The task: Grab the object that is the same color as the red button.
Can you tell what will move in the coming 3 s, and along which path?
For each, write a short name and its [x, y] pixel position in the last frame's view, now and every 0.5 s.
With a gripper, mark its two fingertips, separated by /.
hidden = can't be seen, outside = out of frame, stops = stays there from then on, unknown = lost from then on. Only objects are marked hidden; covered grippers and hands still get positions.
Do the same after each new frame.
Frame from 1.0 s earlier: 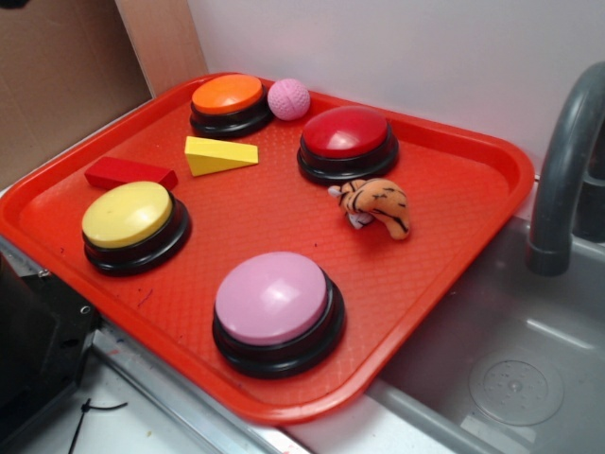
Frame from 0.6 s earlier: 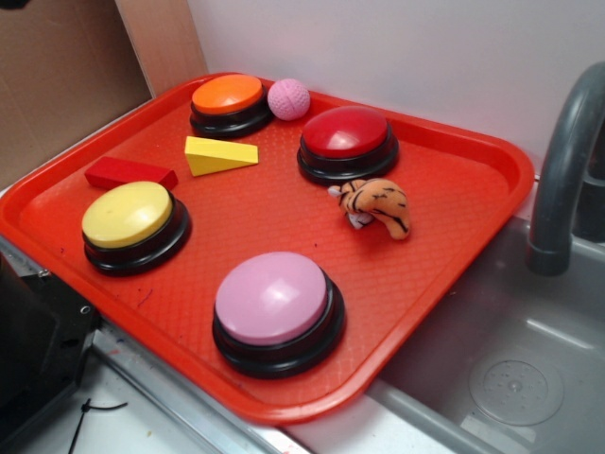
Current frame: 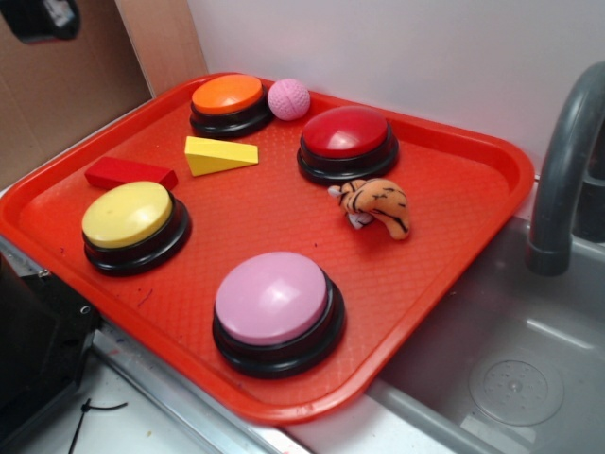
red rectangular block: [131, 176] [131, 176] [131, 176] [131, 176] [134, 174] [130, 166] [137, 125]
robot's right gripper: outside/[60, 39] [45, 112]/[119, 82] [80, 156]/[139, 120] [100, 191]/[151, 155] [118, 192]/[154, 165] [114, 188]/[155, 167] [123, 127]/[172, 118]

